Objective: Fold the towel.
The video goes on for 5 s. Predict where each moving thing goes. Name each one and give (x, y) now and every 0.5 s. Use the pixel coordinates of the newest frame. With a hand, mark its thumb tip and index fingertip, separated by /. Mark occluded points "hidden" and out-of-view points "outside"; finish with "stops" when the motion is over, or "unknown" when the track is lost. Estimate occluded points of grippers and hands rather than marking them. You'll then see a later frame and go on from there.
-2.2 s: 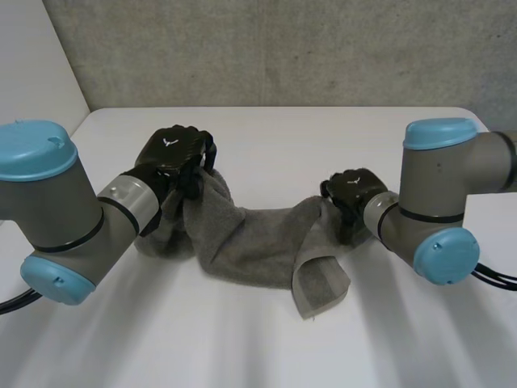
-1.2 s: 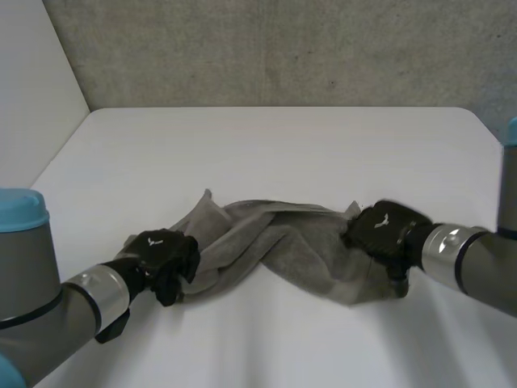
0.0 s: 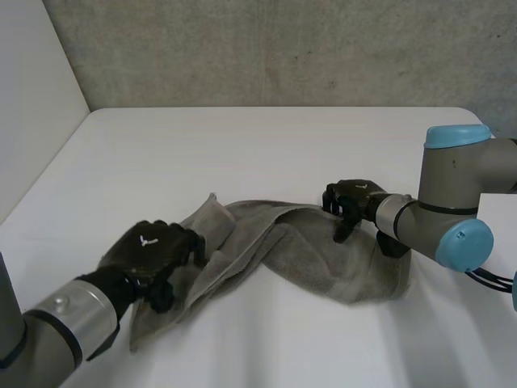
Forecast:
gray towel: (271, 259) (271, 255) (255, 158) (264, 180) (273, 202) (273, 205) (273, 201) (275, 196) (277, 191) (280, 191) (285, 197)
left robot hand: (164, 310)/(200, 265) (187, 310)/(199, 281) (167, 107)/(176, 85) (160, 182)/(171, 158) (152, 257)/(166, 232) (153, 259)/(168, 234) (149, 258)/(165, 232) (149, 258)/(165, 233) (149, 259)/(165, 234) (161, 260)/(177, 234) (191, 260)/(206, 231)
right robot hand: (338, 239)/(327, 212) (338, 230)/(323, 215) (359, 86)/(347, 61) (359, 177)/(336, 146) (359, 269)/(325, 232) (346, 240)/(302, 202) (352, 246)/(314, 222) (381, 229)/(351, 204) (411, 212)/(388, 186) (435, 205)/(417, 179) (451, 214)/(435, 187)

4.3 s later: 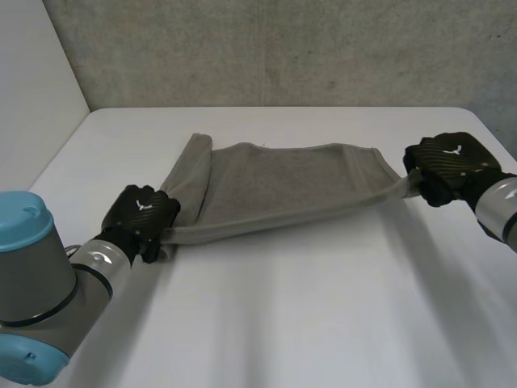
gray towel: (278, 188) (283, 194) (288, 200) (289, 198) (291, 196) (288, 166) (285, 135) (283, 133) (282, 173) (281, 212) (282, 217)
left robot hand: (149, 259)/(166, 235) (179, 260)/(195, 232) (208, 260)/(224, 229) (185, 256)/(198, 229) (162, 252)/(172, 230) (139, 171)/(149, 149) (117, 91)/(125, 68) (109, 65)/(117, 43) (122, 123)/(132, 102) (135, 181)/(146, 161) (148, 193)/(158, 172)
right robot hand: (428, 201)/(410, 175) (445, 211)/(428, 184) (461, 220)/(445, 192) (473, 214)/(458, 186) (484, 209)/(470, 180) (480, 146)/(466, 117) (475, 83)/(463, 54) (466, 68)/(453, 40) (451, 127)/(435, 100) (435, 185)/(417, 160) (424, 190)/(410, 166)

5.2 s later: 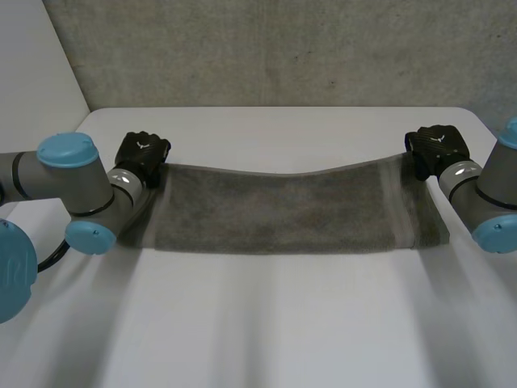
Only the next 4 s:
gray towel: (283, 209) (280, 212) (278, 215) (278, 215) (301, 216) (349, 220) (310, 223) (303, 224) (302, 223)
left robot hand: (153, 185)/(162, 164) (146, 182)/(160, 135) (139, 179)/(158, 106) (153, 234)/(174, 162) (162, 242)/(184, 165) (159, 217)/(179, 133) (190, 204)/(212, 117) (225, 214)/(251, 129) (239, 229)/(267, 145)
right robot hand: (421, 178)/(410, 154) (430, 196)/(412, 149) (439, 214)/(414, 145) (431, 247)/(410, 205) (461, 230)/(448, 205) (469, 151)/(455, 125) (286, 211)/(256, 170) (347, 233)/(313, 185) (385, 260)/(364, 234)

